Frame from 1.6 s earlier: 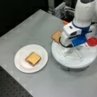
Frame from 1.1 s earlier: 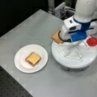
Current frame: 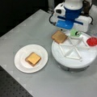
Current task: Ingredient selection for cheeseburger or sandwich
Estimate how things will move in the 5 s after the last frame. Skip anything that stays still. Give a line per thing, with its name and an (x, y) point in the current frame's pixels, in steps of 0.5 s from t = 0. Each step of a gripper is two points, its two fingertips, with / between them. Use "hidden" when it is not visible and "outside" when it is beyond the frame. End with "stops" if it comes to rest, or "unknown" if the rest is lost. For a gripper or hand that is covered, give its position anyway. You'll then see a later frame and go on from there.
robot gripper: (62, 30)/(77, 34) (57, 28)/(69, 31) (51, 26)/(61, 28) (52, 28)/(60, 27) (52, 29)/(59, 27) (52, 32)/(58, 27) (52, 33)/(57, 27) (53, 33)/(57, 27) (54, 33)/(58, 26) (54, 34)/(58, 27) (54, 35)/(59, 28)

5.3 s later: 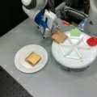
plain bread slice: (59, 37) (60, 37) (60, 36) (59, 35) (54, 32) (48, 31) (40, 34) (33, 37) (31, 40) (29, 43) (28, 46)
robot gripper: (55, 35)/(59, 28) (55, 34)/(58, 29) (56, 32)/(57, 31) (55, 32)/(56, 30) (51, 29)/(52, 27) (44, 27)/(45, 26) (37, 30)/(38, 29) (30, 33)/(31, 32) (28, 37)/(29, 36) (26, 40)/(27, 39) (25, 43)/(26, 42)

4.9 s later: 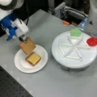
plain bread slice: (27, 46) (29, 49) (31, 51) (32, 51) (33, 51) (33, 52) (33, 53) (33, 53) (33, 54) (33, 54) (33, 55)
robot gripper: (25, 43)/(26, 42) (26, 46)/(27, 45) (28, 48)/(30, 47) (29, 48)/(31, 48) (30, 49)/(32, 48) (30, 49)/(32, 48) (31, 50)/(32, 49) (31, 50)/(32, 50) (31, 51)/(32, 50) (30, 51)/(32, 51) (30, 51)/(32, 51)

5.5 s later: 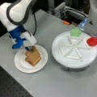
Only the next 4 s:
plain bread slice: (33, 55) (33, 55) (33, 55) (39, 60) (42, 62) stops
robot gripper: (30, 52)/(32, 51) (30, 52)/(32, 51) (30, 52)/(32, 51) (28, 52)/(33, 51) (27, 51)/(34, 50) (26, 50)/(33, 49) (24, 45)/(31, 46) (25, 36)/(35, 41) (36, 27)/(46, 33)

